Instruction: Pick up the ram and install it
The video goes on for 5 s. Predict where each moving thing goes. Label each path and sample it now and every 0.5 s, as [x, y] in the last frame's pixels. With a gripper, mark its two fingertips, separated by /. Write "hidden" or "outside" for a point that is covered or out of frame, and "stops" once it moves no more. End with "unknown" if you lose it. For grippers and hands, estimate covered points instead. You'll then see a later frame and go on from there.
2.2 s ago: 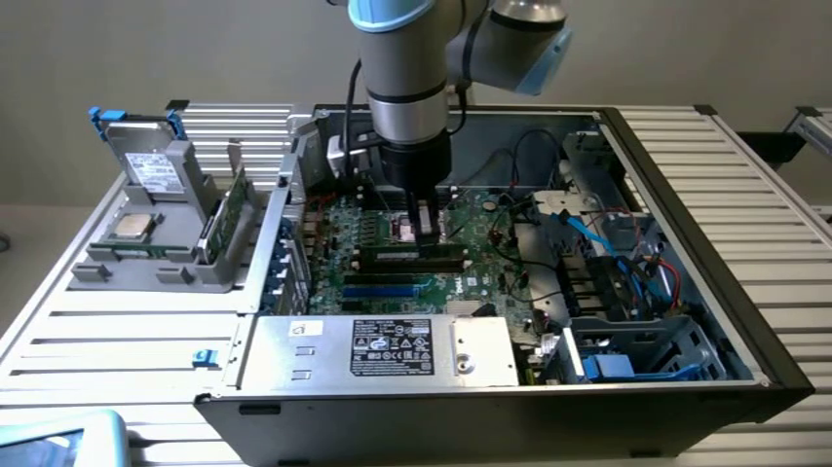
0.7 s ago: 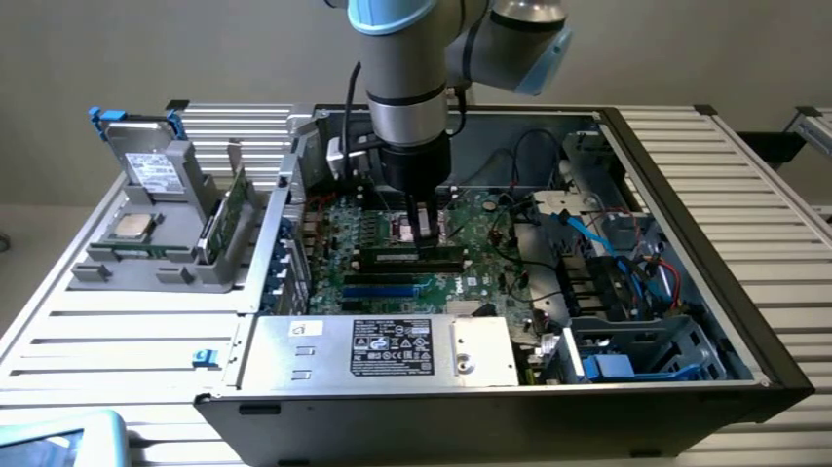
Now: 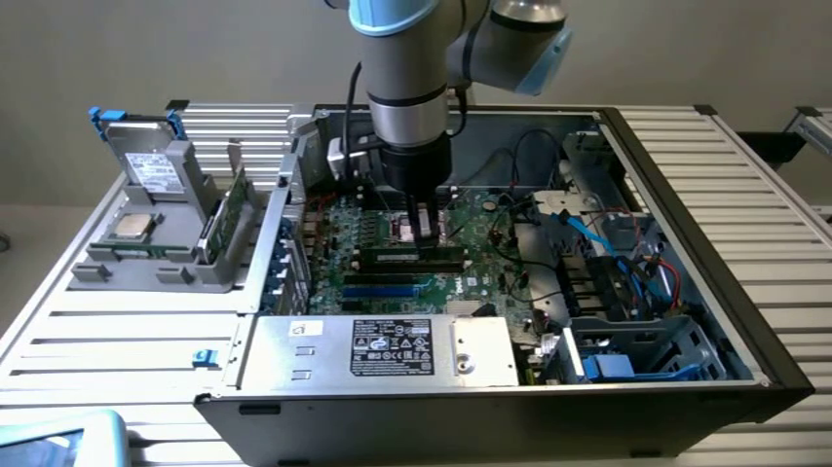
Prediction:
gripper: [428, 252]/[428, 254] [428, 252]/[428, 255] [427, 252]/[428, 255] [426, 253]/[426, 255] [426, 254]/[426, 256] [426, 254]/[426, 257] [426, 253]/[426, 258] [428, 250]/[428, 258] [432, 242]/[433, 249] stops

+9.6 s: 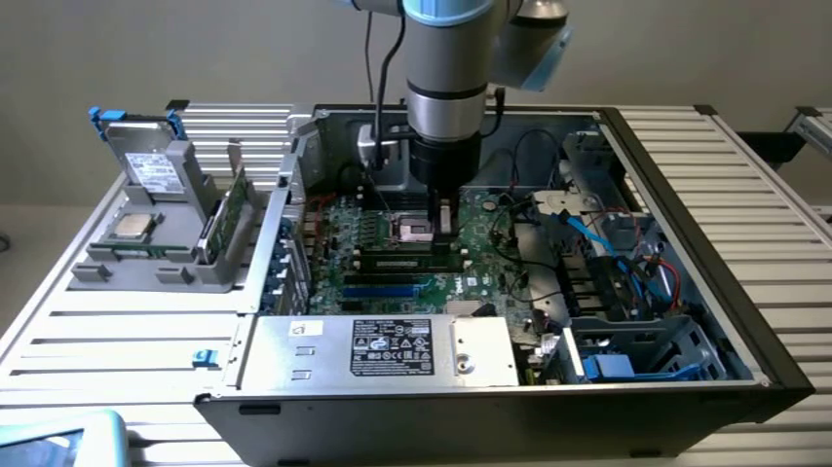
gripper: [440, 251]/[440, 251] [440, 252]/[440, 253] [439, 254]/[439, 254] [438, 255]/[438, 255] [437, 250]/[437, 251] [428, 249]/[428, 249] [415, 249]/[415, 249] [410, 250]/[410, 250] [407, 252]/[407, 252] stops

